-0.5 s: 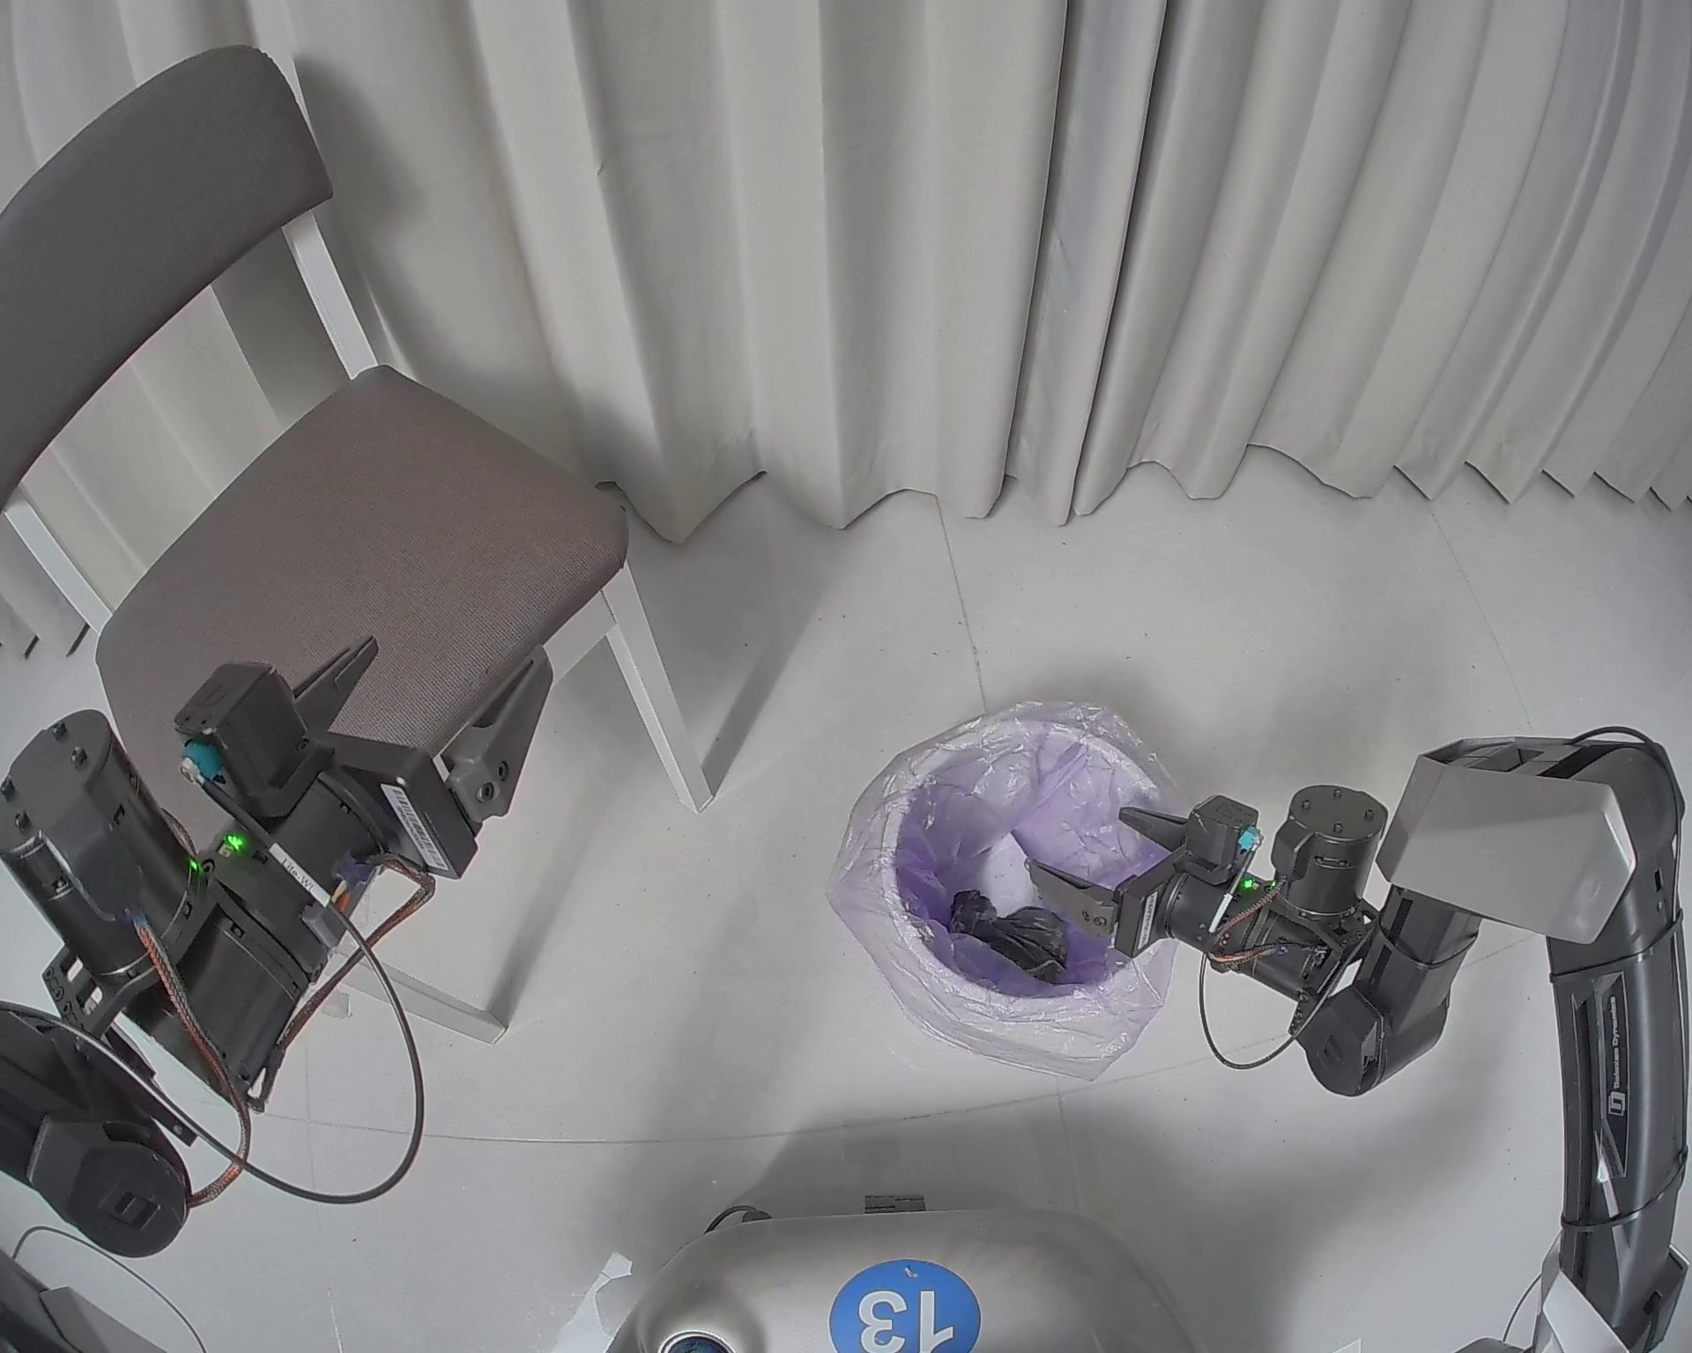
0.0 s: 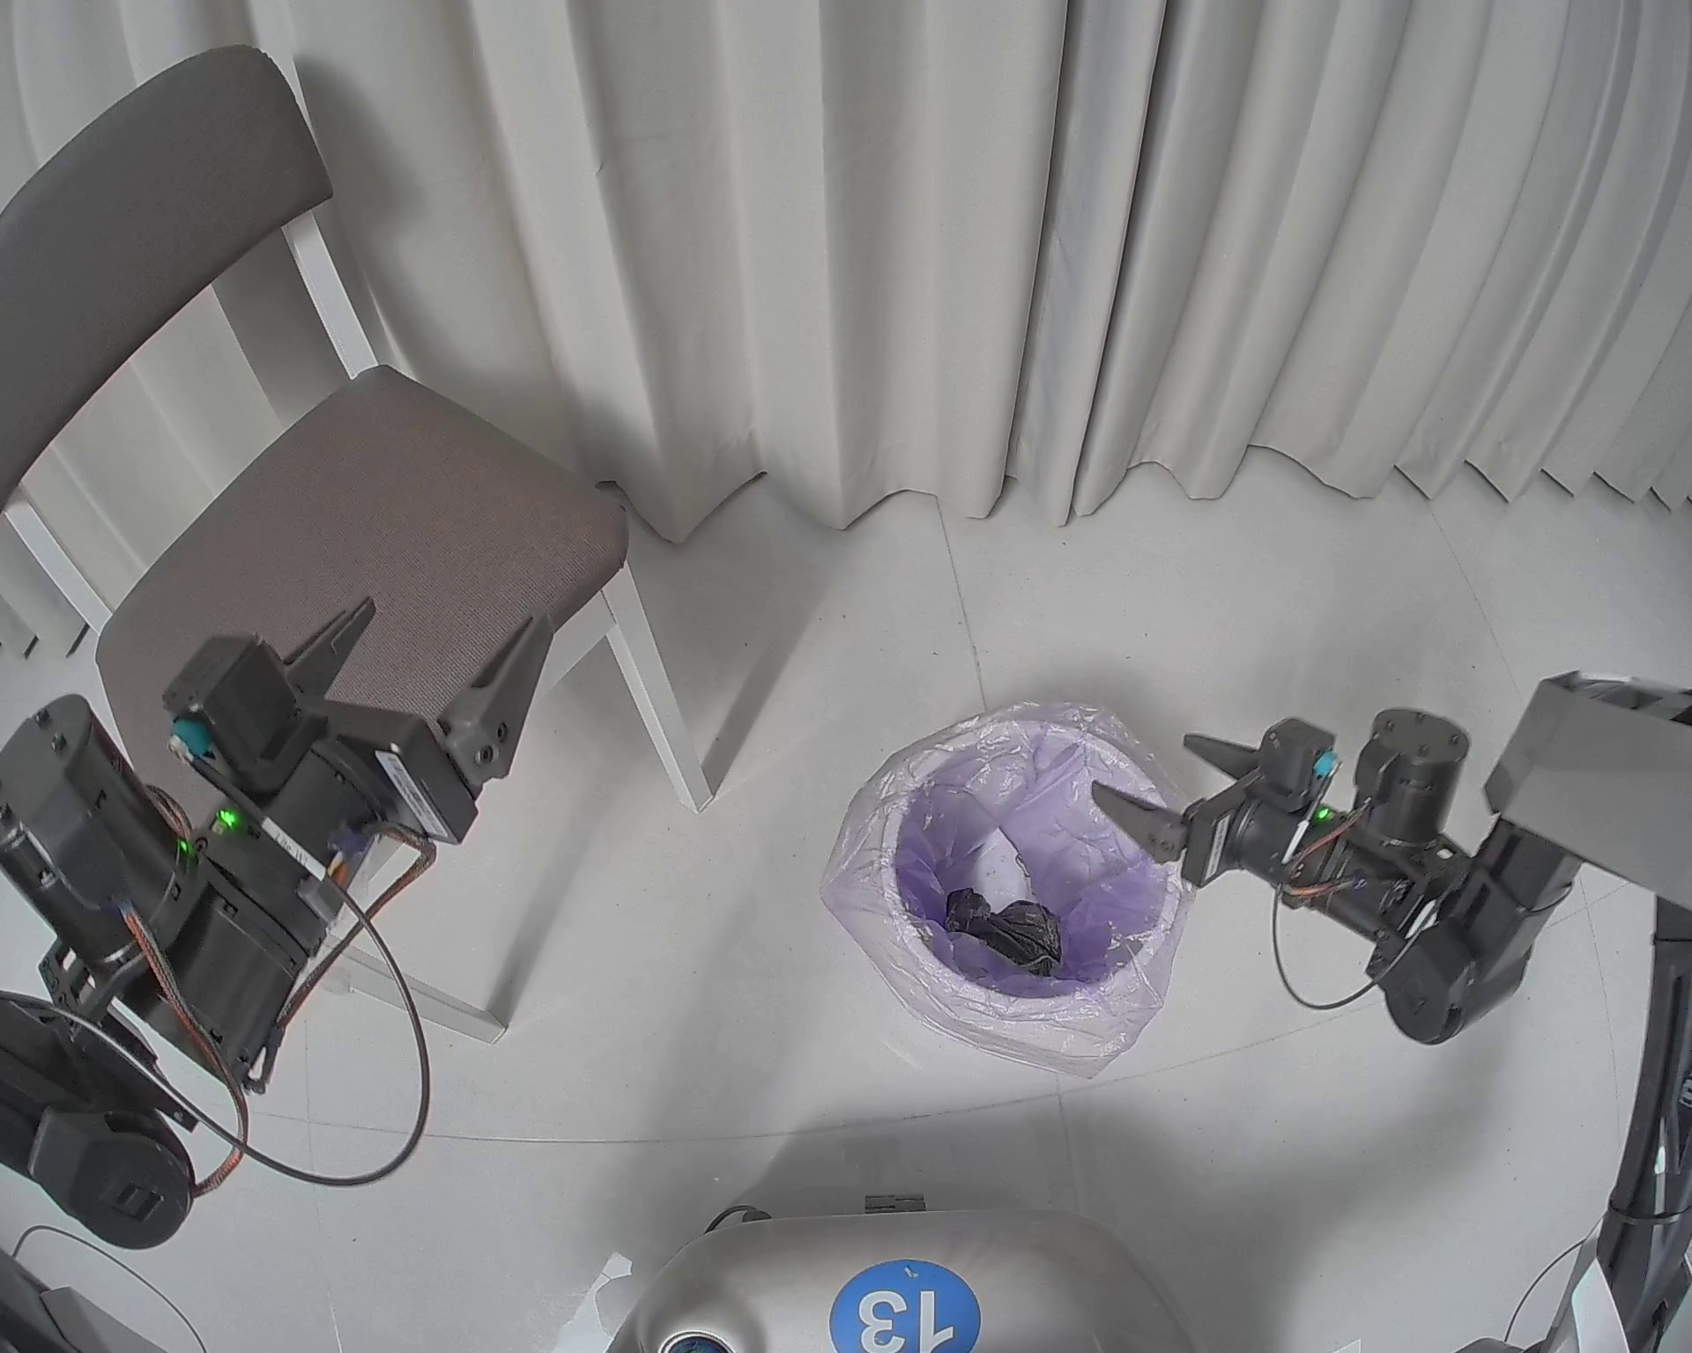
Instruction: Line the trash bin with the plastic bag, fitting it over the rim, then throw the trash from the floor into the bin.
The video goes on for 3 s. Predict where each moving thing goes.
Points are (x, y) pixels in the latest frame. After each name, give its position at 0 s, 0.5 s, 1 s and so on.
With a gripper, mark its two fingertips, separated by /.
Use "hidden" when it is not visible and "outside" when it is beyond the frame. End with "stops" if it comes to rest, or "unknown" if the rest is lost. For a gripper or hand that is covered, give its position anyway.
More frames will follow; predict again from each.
robot's left gripper: (379, 613)/(547, 631) (230, 411)/(387, 377) outside outside (19, 1090)/(104, 1151) (119, 1140)/(247, 1238) (114, 1139)/(237, 1227)
robot's right gripper: (1097, 791)/(1185, 750) (1354, 492)/(1437, 482) outside outside outside (1580, 1159)/(1672, 1068) (1602, 1127)/(1689, 1071)

